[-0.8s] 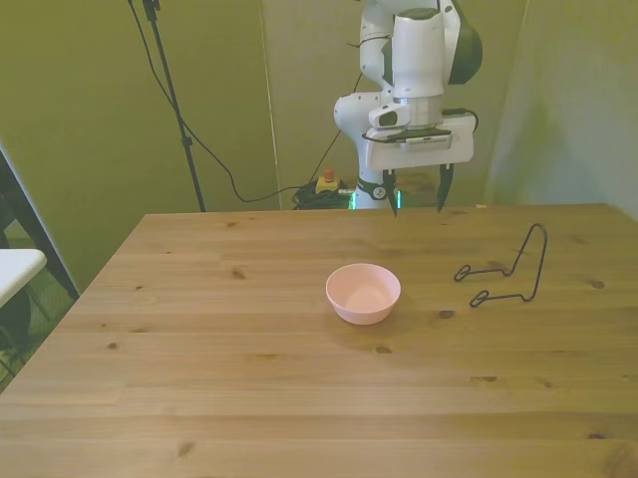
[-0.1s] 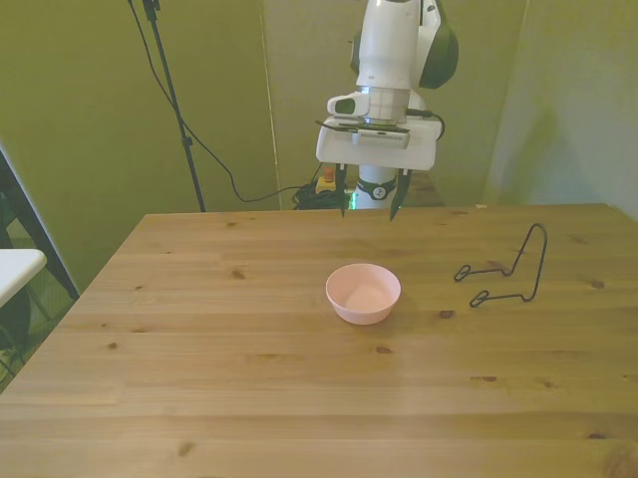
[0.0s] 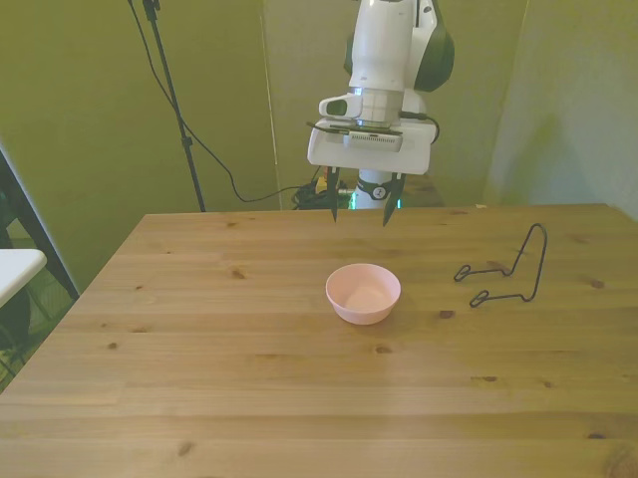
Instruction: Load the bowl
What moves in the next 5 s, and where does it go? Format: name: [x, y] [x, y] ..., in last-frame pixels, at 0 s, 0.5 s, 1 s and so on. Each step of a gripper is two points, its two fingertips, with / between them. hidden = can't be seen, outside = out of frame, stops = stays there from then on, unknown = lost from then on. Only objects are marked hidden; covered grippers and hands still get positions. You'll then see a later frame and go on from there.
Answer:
pink bowl: [363, 294] [363, 294] [363, 294] [363, 294] [361, 294] [368, 287] [395, 271] [421, 255] [465, 239] [496, 238] [506, 245]
gripper: [340, 216]/[384, 220] [350, 254]/[397, 258] [367, 280]/[414, 284] [367, 297]/[413, 302] [364, 299]/[403, 304] [379, 303]/[391, 304] [389, 299]/[389, 299] [444, 244]/[444, 244] [491, 220]/[491, 220] [523, 214]/[523, 214] [531, 220]/[531, 220]

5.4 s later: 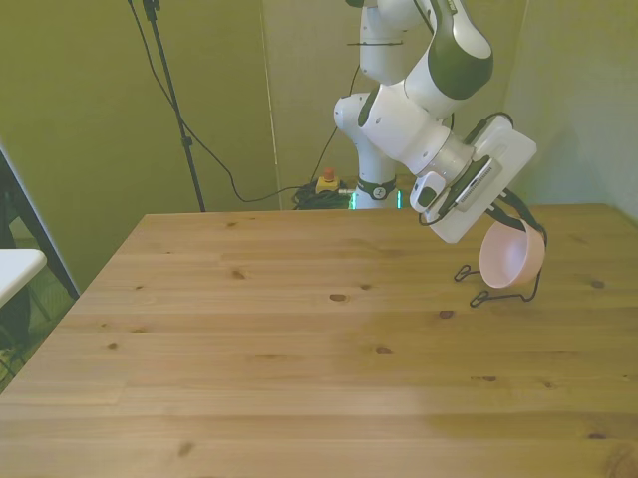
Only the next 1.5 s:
gripper: [533, 229]/[533, 229] [531, 236]/[531, 236] [531, 237]/[531, 237] [515, 211]/[530, 193]

